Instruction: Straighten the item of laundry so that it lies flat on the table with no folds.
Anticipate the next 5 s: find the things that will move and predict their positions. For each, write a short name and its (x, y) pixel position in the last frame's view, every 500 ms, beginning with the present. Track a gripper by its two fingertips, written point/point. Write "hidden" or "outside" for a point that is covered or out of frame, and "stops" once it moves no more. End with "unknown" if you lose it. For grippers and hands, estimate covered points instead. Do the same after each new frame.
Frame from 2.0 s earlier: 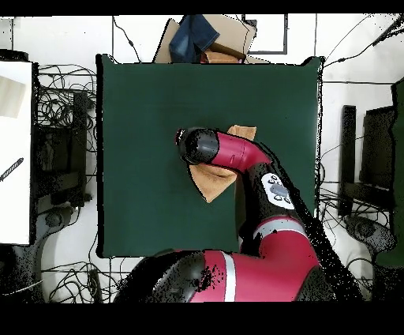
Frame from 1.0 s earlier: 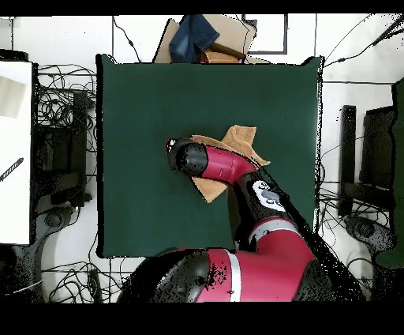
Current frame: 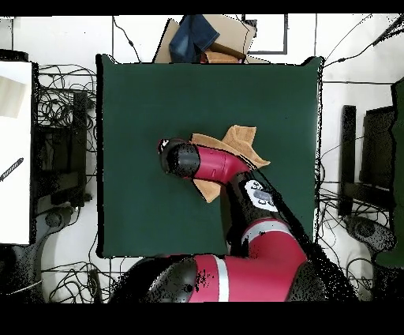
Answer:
red two-finger gripper: (177, 145)/(193, 149) (177, 138)/(193, 140) (180, 137)/(196, 139) (183, 136)/(199, 137) (180, 134)/(195, 135) (177, 135)/(193, 135) (185, 136)/(201, 137) (184, 140)/(200, 141) (182, 142)/(198, 142) (185, 142)/(201, 142) (186, 140)/(201, 141)

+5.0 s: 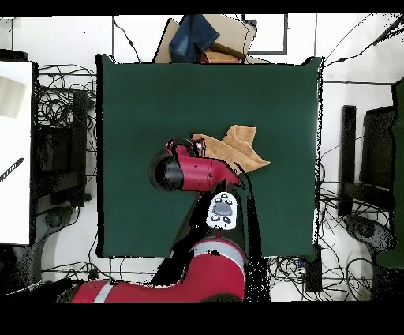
red two-finger gripper: (186, 140)/(201, 141) (187, 140)/(203, 141) (189, 140)/(205, 140) (189, 140)/(205, 140) (187, 137)/(203, 138) (187, 137)/(203, 138) (187, 137)/(203, 137) (187, 142)/(204, 142) (187, 147)/(204, 148) stops

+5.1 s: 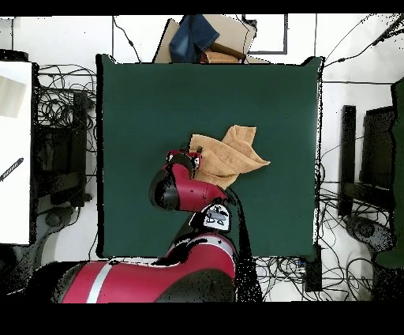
red two-finger gripper: (184, 145)/(201, 148) (184, 145)/(201, 148) (192, 145)/(208, 148) (189, 146)/(206, 149) (186, 147)/(203, 149) (187, 147)/(204, 150) (186, 145)/(203, 147) (196, 140)/(201, 141) (193, 141)/(204, 143) (189, 140)/(205, 143) (185, 143)/(202, 146)

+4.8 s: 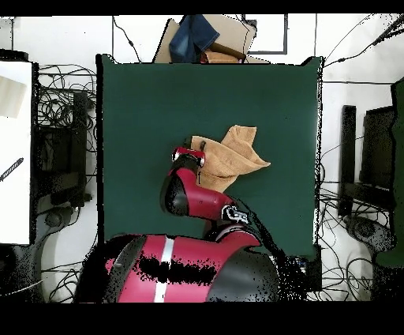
red two-finger gripper: (187, 138)/(204, 142) (182, 149)/(198, 152) (181, 148)/(195, 152) (181, 141)/(186, 143) (178, 139)/(184, 141) (171, 143)/(184, 146) (166, 153)/(182, 158) (164, 159)/(179, 166) (163, 158)/(179, 166) (162, 153)/(178, 160) (155, 143)/(172, 148)

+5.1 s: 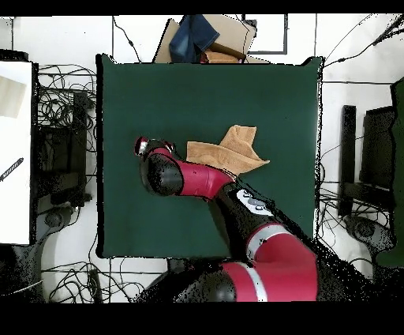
red two-finger gripper: (155, 142)/(171, 147) (163, 143)/(179, 148) (175, 148)/(191, 154) (182, 150)/(198, 157) (181, 150)/(197, 157) (179, 150)/(195, 157) (178, 155)/(194, 161) (176, 160)/(192, 165) (173, 156)/(190, 159) (176, 146)/(193, 149) (183, 136)/(200, 138)

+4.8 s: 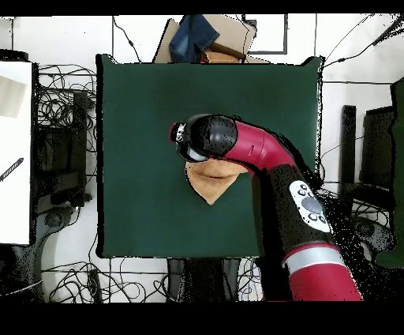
red two-finger gripper: (182, 138)/(199, 141) (186, 130)/(203, 133) (186, 132)/(203, 136) (188, 134)/(204, 137) (190, 133)/(207, 137) (189, 138)/(205, 142) (186, 143)/(202, 147) (185, 146)/(201, 150) (188, 147)/(199, 150) (192, 152)/(196, 155) (190, 160)/(194, 163)

